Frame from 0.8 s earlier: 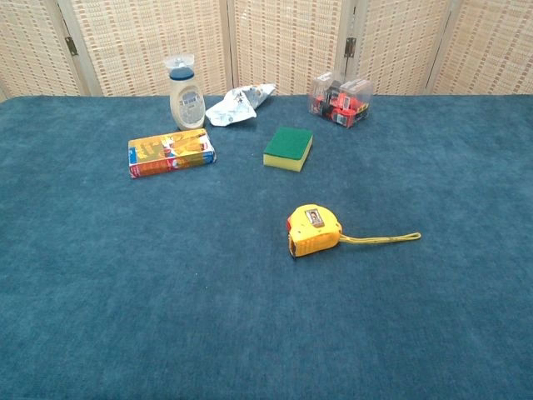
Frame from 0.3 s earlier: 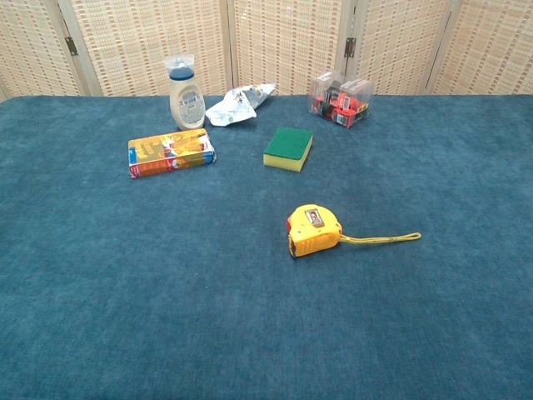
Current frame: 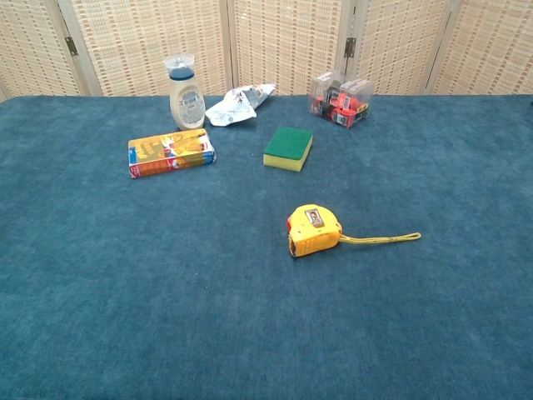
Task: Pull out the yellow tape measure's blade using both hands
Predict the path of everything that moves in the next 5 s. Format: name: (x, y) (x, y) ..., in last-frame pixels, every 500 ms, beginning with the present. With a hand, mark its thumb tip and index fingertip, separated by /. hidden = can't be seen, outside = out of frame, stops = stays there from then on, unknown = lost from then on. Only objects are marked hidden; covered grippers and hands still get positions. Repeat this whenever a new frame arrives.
yellow tape measure: (316, 231) (316, 231) (316, 231) (316, 231) (308, 211) (284, 166) (246, 134) (214, 142) (196, 145) (186, 145) (180, 148)
left robot hand: outside outside outside outside outside (43, 141)/(62, 58) (86, 151)/(99, 74) (129, 153)/(133, 81) (151, 149)/(150, 82) (160, 149)/(158, 83) (165, 150)/(162, 84)
right robot hand: outside (399, 226)/(338, 151) (361, 239)/(311, 185) (336, 245)/(295, 208) (318, 227)/(287, 193) (291, 183)/(268, 145) (253, 150)/(236, 111) (222, 157)/(207, 120) (203, 159)/(191, 122) (193, 159)/(183, 123) (186, 162)/(178, 126)

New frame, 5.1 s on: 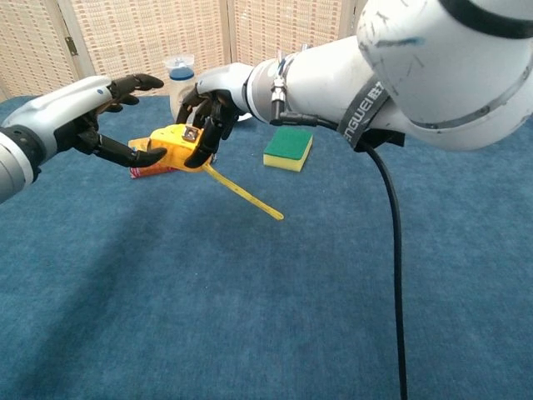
yellow tape measure: (180, 149) (184, 150) (184, 152) (187, 153) (187, 155) (187, 152) (187, 149) (190, 148) (202, 141) (223, 129) (244, 116)
left robot hand: (166, 151)/(163, 84) (166, 154)/(163, 88) (167, 152)/(165, 86) (164, 151)/(161, 88) (154, 148)/(154, 91) (136, 135)/(146, 89) (127, 129)/(153, 130) (123, 126)/(142, 133) (115, 120)/(134, 141) (101, 112)/(121, 135) (86, 108)/(106, 131)
right robot hand: (185, 163)/(177, 127) (189, 164)/(181, 127) (190, 166)/(181, 129) (192, 168)/(182, 132) (193, 170)/(184, 133) (197, 168)/(187, 131) (197, 165)/(187, 129) (201, 163)/(192, 127) (217, 158)/(205, 122) (249, 144)/(235, 109) (283, 128)/(267, 93)

